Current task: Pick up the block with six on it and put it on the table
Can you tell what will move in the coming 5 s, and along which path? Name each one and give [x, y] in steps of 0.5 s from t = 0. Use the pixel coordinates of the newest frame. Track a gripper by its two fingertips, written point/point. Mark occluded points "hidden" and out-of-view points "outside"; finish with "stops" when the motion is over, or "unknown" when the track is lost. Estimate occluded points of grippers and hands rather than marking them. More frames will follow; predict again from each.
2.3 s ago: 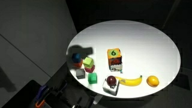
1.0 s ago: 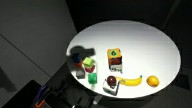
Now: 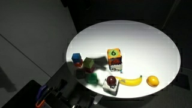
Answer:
gripper: [87, 8]/[67, 7] [95, 30]/[76, 25] [100, 41]/[81, 35] [100, 42]/[81, 36] [100, 42]/[81, 36] [102, 41]/[84, 36] [108, 42]/[92, 38] [114, 43]/[99, 39] [118, 45]/[103, 43] [120, 50]/[105, 49] [123, 54]/[108, 53]

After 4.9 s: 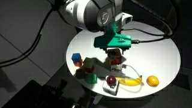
colorful number six block: [115, 56] [115, 56] [115, 56] [115, 56] [115, 57] [114, 57] [111, 55] [106, 49] [102, 45] [99, 45] [98, 47]
gripper: [122, 54]/[107, 53] [123, 53]/[108, 53] [121, 53]/[107, 52] [122, 54]/[108, 54] [121, 56]/[107, 56] [118, 57]/[110, 57] [114, 54]/[109, 54] [108, 48]/[104, 47] [102, 43]/[99, 42] [100, 43]/[97, 42] [98, 45]/[96, 44]

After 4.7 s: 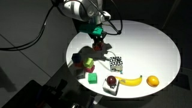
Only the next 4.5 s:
colorful number six block: [98, 45] [97, 48] [99, 51] stops
gripper: [99, 44]/[96, 43] [98, 47]/[96, 46] [100, 50]/[97, 49] [101, 51]/[96, 49] [102, 48]/[93, 44] [103, 44]/[94, 40] [103, 41]/[93, 38] [101, 39]/[90, 36] [96, 36]/[84, 33] [93, 29]/[80, 27]

